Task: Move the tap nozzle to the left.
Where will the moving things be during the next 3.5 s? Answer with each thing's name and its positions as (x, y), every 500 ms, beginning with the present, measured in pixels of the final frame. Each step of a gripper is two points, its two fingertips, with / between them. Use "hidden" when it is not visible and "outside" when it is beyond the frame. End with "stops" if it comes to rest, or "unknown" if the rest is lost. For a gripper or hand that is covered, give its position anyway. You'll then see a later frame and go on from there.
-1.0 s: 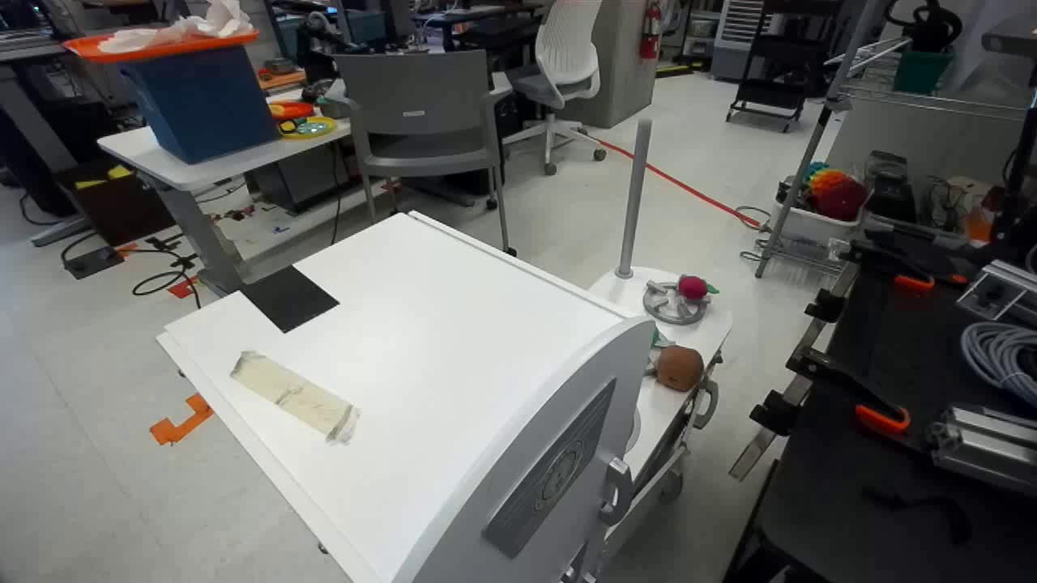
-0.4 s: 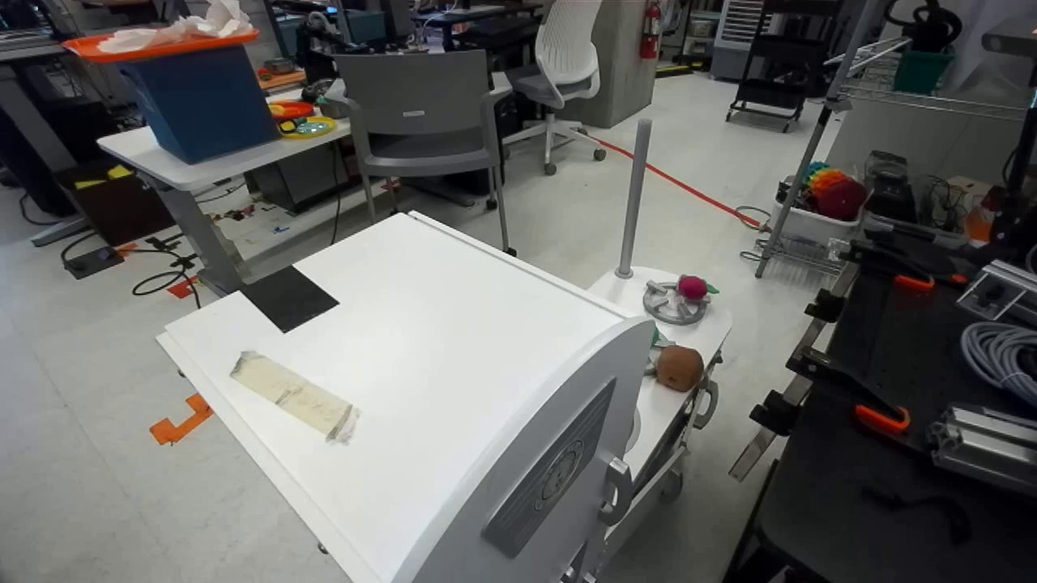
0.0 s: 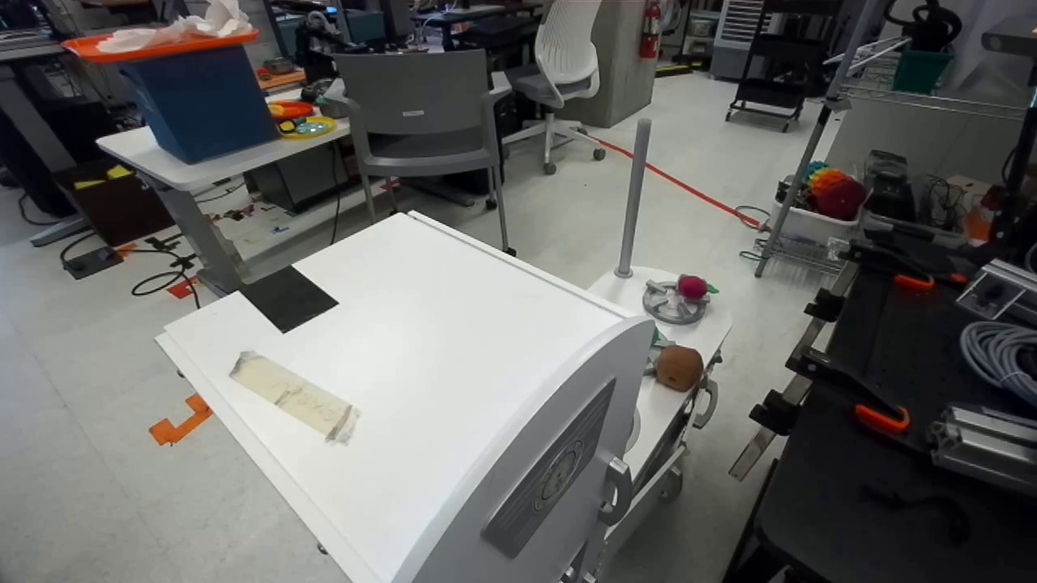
gripper: outside (812, 101)/(806, 136) (714, 202)/(710, 240) (636, 268)/(639, 308) (585, 287)/(594, 330) (572, 309)/(591, 350) (576, 335)/(601, 374) (573, 351)/(601, 389)

